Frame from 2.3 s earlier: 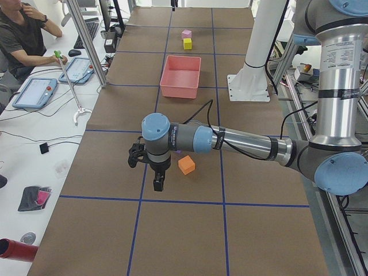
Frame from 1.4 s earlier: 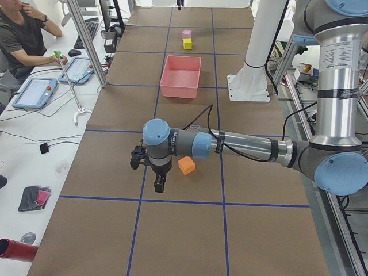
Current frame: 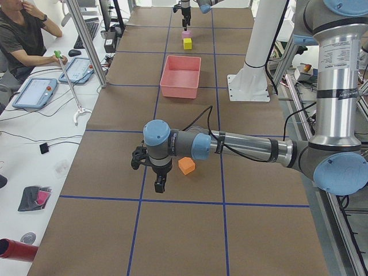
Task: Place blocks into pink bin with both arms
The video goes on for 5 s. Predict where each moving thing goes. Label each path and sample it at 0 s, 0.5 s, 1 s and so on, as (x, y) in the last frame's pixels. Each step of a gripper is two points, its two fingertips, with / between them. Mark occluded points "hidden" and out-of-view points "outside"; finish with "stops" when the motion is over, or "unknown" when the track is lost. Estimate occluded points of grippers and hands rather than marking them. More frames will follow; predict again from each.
pink block: (186, 35) (187, 34) (188, 34) (184, 34) (180, 37) (174, 48) (182, 59) (185, 64) (187, 67) (189, 70) (189, 70)
robot's left gripper: (162, 190)/(167, 171) (162, 188)/(166, 169) (162, 188)/(166, 169) (161, 188)/(165, 169) (156, 181)/(161, 162) (151, 160)/(156, 144) (154, 142)/(159, 128) (163, 141)/(170, 128) (170, 147)/(176, 135) (172, 147)/(178, 135) (175, 148)/(181, 137)
robot's right gripper: (187, 31)/(190, 26) (188, 34)/(191, 29) (187, 36)/(190, 30) (186, 36)/(189, 32) (176, 36)/(180, 34) (173, 48)/(177, 46) (181, 60)/(185, 58) (186, 65)/(189, 62) (185, 65)/(191, 61) (181, 61)/(187, 56) (179, 50)/(183, 46)

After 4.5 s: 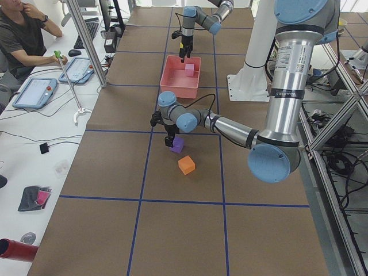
yellow block: (185, 46) (185, 46) (185, 46) hidden hidden hidden hidden hidden hidden hidden (181, 61)
purple block: (177, 144) (176, 140) (176, 136) (174, 121) (172, 97) (172, 81) (175, 79) (179, 75) (179, 79) (179, 81) (178, 84)
robot's left gripper: (172, 147)/(178, 135) (175, 148)/(181, 136) (176, 146)/(179, 138) (172, 118)/(175, 111) (170, 92)/(172, 85) (173, 84)/(174, 77) (175, 82)/(176, 75) (179, 78)/(179, 72) (180, 82)/(180, 76) (180, 85)/(181, 79) (173, 82)/(174, 71)
robot's right gripper: (182, 61)/(187, 57) (179, 51)/(183, 46) (183, 46)/(185, 40) (184, 41)/(187, 35) (181, 42)/(187, 37) (183, 46)/(189, 40) (185, 47)/(190, 42) (184, 47)/(188, 44) (175, 47)/(180, 44) (175, 51)/(180, 49) (179, 60)/(184, 57)

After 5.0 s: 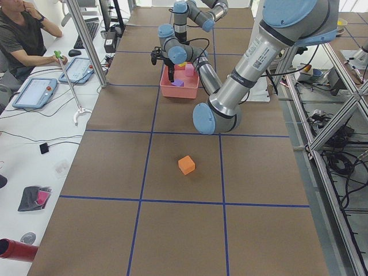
yellow block: (181, 61) (187, 68) (189, 74) (190, 79) stops
orange block: (186, 165) (186, 165) (186, 165) (186, 165) (186, 165) (186, 165) (186, 165) (186, 165) (182, 143) (180, 113) (181, 87)
robot's left gripper: (173, 82)/(173, 71) (168, 111)/(173, 99) (164, 142)/(174, 130) (168, 163)/(181, 152) (170, 169)/(182, 158) (175, 166)/(187, 155) (179, 167)/(191, 156) (181, 168)/(192, 158) (179, 150)/(185, 142) (175, 98)/(178, 90) (184, 72)/(185, 64)
robot's right gripper: (179, 61)/(185, 58) (184, 71)/(189, 68) (188, 75)/(195, 71) (186, 69)/(194, 65) (177, 56)/(184, 52) (172, 47)/(178, 43) (171, 46)/(177, 42) (171, 46)/(178, 41) (172, 42)/(177, 37) (174, 38)/(177, 32) (174, 37)/(177, 31)

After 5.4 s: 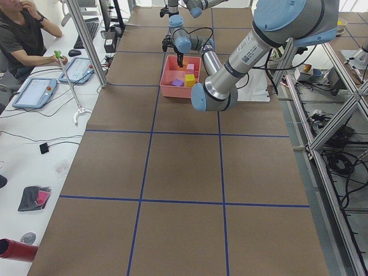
orange block: (181, 64) (179, 68) (176, 72) (173, 74) stops
robot's left gripper: (182, 67)/(182, 61) (178, 71)/(178, 65) (175, 74)/(176, 67) (175, 72)/(177, 62) (176, 79)/(178, 68) (168, 109)/(173, 97) (158, 149)/(166, 135) (151, 189)/(160, 172) (153, 207)/(161, 188) (156, 212)/(163, 192) (157, 209)/(161, 188)
robot's right gripper: (174, 37)/(178, 31) (174, 37)/(177, 32) (174, 37)/(177, 32) (174, 37)/(177, 31) (172, 32)/(175, 27) (173, 23)/(175, 18) (178, 16)/(179, 11) stops

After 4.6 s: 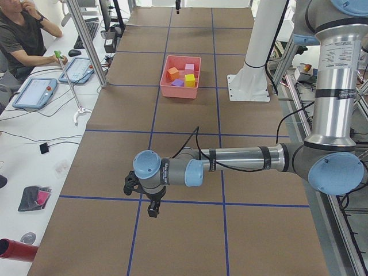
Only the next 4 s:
robot's left gripper: (157, 212)/(162, 192) (157, 208)/(160, 187) (159, 207)/(161, 186) (156, 200)/(159, 180) (159, 198)/(162, 178) (161, 195)/(164, 175) (169, 197)/(172, 176) stops

